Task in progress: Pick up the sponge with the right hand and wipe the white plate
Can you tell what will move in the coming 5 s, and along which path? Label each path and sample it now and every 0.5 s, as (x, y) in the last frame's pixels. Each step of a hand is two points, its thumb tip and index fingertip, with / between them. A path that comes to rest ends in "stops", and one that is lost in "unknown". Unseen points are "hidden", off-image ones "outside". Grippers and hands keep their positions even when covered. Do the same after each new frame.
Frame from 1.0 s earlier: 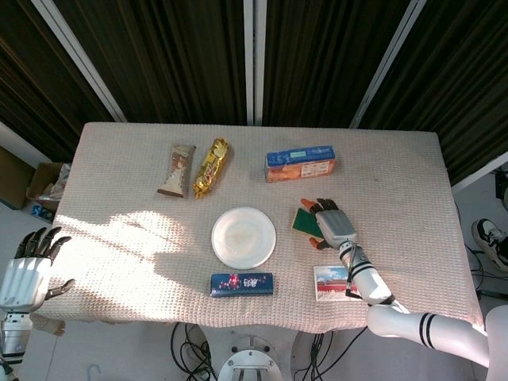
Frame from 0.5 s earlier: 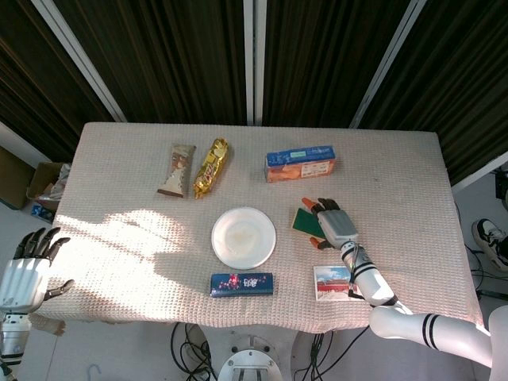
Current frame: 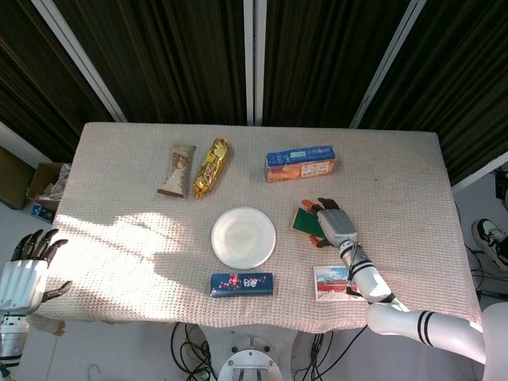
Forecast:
green and yellow sponge: (310, 224) (306, 221) (274, 227) (244, 235) (237, 239) (243, 243) (250, 248) (264, 230) (280, 228) (296, 225) (311, 223)
right robot hand: (310, 237)/(302, 201) (308, 230)/(300, 212) (278, 234)/(265, 218) (248, 241)/(234, 228) (241, 244)/(227, 233) (247, 248)/(232, 237) (254, 253)/(238, 241) (268, 236)/(255, 224) (322, 242)/(315, 220) (376, 248)/(374, 216) (429, 254)/(434, 212)

